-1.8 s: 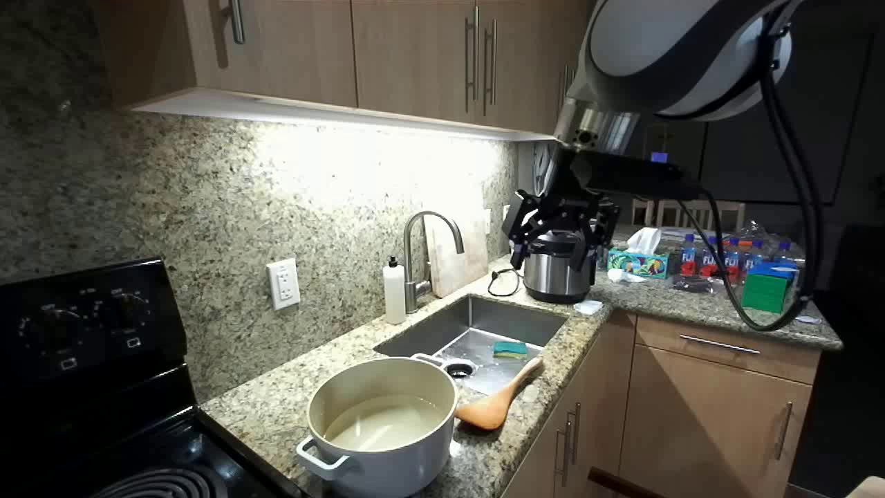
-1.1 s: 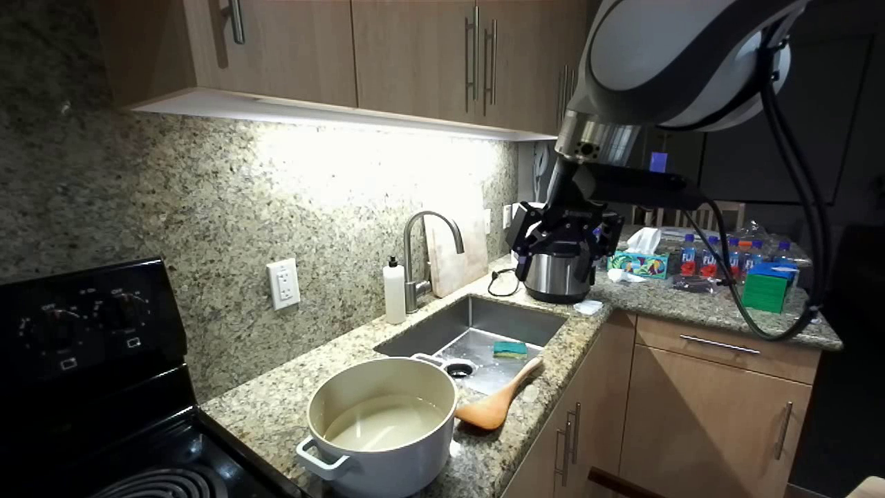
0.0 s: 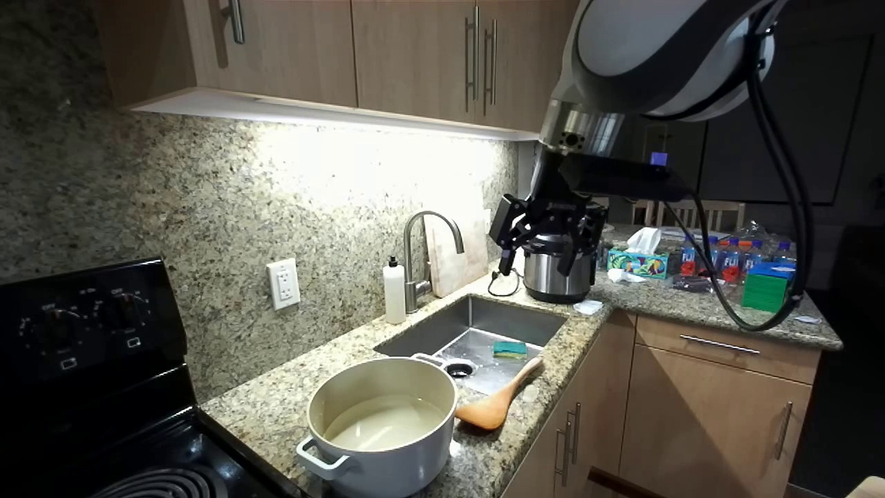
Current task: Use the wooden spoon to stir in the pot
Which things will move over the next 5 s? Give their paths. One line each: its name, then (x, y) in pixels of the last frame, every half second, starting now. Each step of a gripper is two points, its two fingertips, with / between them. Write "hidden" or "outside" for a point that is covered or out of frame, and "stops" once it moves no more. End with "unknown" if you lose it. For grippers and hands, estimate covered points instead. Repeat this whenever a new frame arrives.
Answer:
gripper: (560, 274)/(506, 274) (560, 266)/(508, 264) (574, 244)/(524, 238) (573, 246)/(524, 239) (559, 253)/(513, 242) (550, 276)/(509, 263) (544, 304)/(507, 292) (546, 316)/(510, 306) (546, 321)/(511, 312) (546, 346)/(511, 339) (544, 362)/(510, 356)

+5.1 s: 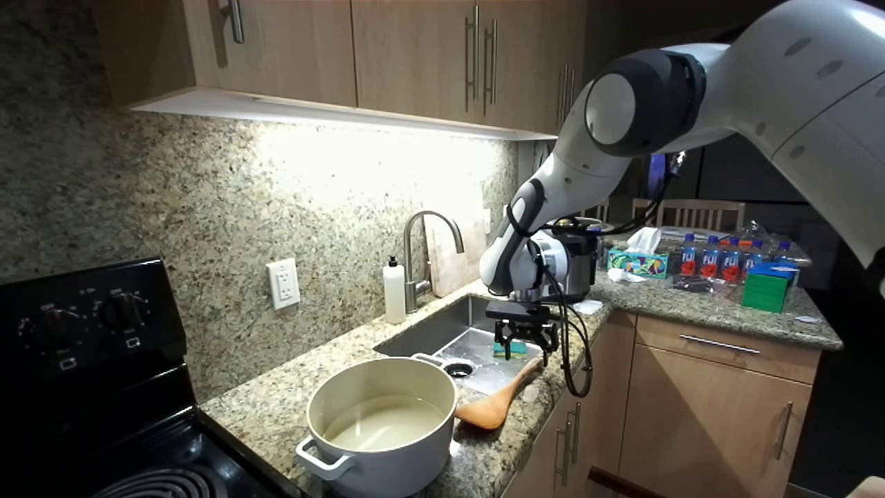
wooden spoon: (499, 397) (499, 397) (499, 398) (501, 401) (511, 403) (508, 400) (494, 393) (492, 370) (495, 340) (487, 321) (477, 305)
gripper: (545, 366)/(511, 360) (541, 371)/(514, 367) (536, 370)/(525, 369) (532, 370)/(522, 369) (537, 361)/(527, 360) (534, 345)/(523, 345) (511, 330)/(500, 329) (519, 298)/(507, 297) (515, 284)/(503, 282) (505, 279)/(493, 277) (498, 253)/(486, 251)

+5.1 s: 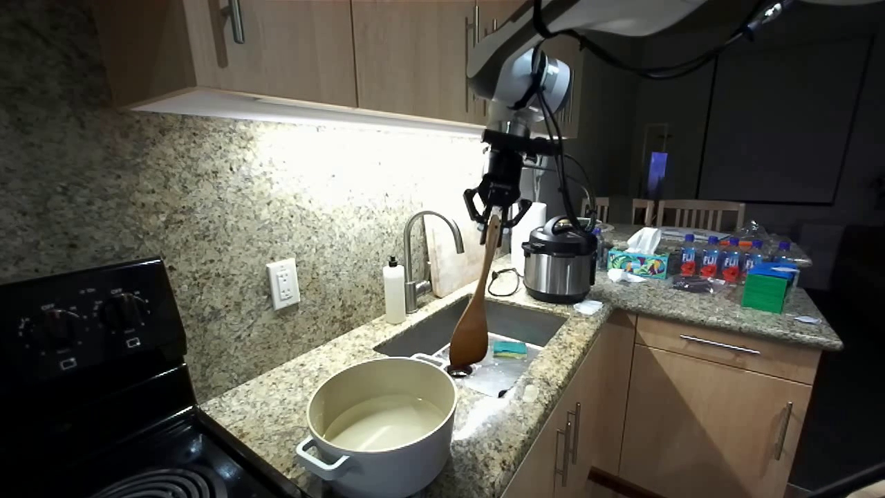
wooden spoon: (476, 303) (466, 279) (444, 321) (415, 395) (404, 421) stops
gripper: (497, 248)/(485, 246) (490, 211)/(477, 209) (474, 213)/(460, 212) (438, 236)/(438, 236) (429, 258)/(427, 258) (439, 274)/(436, 274) (474, 294)/(449, 301) (485, 298)/(447, 311) (492, 300)/(451, 317) (507, 331)/(483, 359) (509, 332)/(503, 361)

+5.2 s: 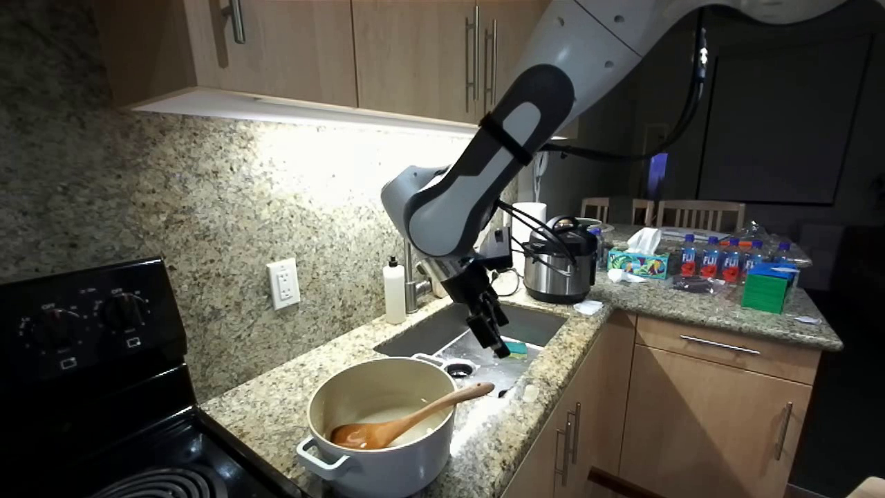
wooden spoon: (404, 421) (404, 422) (404, 422) (404, 422) (404, 422) (404, 421) (404, 419) (402, 412) (400, 408) (400, 411) (419, 405)
gripper: (505, 325)/(506, 354) (480, 346)/(490, 378) (461, 341)/(469, 375) (462, 350)/(465, 384) (469, 369)/(472, 404) (470, 385)/(472, 412) (472, 394)/(471, 405) (466, 382)/(465, 389) (460, 364)/(457, 372) (460, 376)/(457, 383) (480, 370)/(477, 378)

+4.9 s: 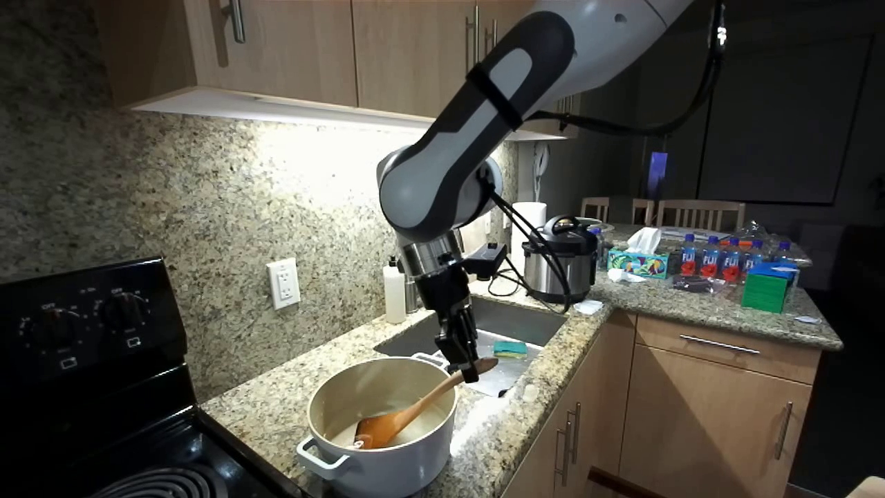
wooden spoon: (416, 408) (439, 384) (438, 381) (418, 390) (396, 400) (395, 411) (409, 408) (416, 401) (420, 394) (407, 396) (395, 405)
gripper: (477, 373)/(474, 381) (497, 348)/(493, 356) (493, 333)/(490, 342) (466, 347)/(463, 355) (449, 358)/(445, 367) (452, 374)/(450, 383) (465, 369)/(464, 379) (484, 343)/(483, 352) (484, 337)/(482, 345) (463, 347)/(460, 356) (446, 362)/(444, 372)

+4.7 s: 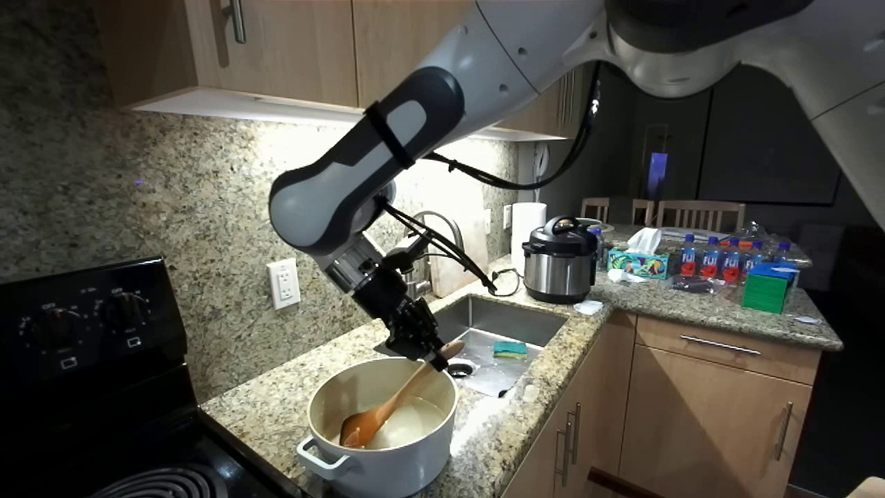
wooden spoon: (393, 401) (398, 409) (421, 400) (438, 391) (420, 391) (400, 403) (412, 404) (440, 392) (425, 391) (402, 396) (403, 405)
gripper: (449, 356)/(446, 366) (453, 366)/(453, 376) (489, 358)/(491, 368) (494, 344)/(494, 355) (472, 354)/(470, 367) (452, 365)/(451, 379) (469, 358)/(472, 370) (497, 342)/(500, 354) (478, 333)/(479, 346) (454, 354)/(454, 368) (459, 360)/(462, 372)

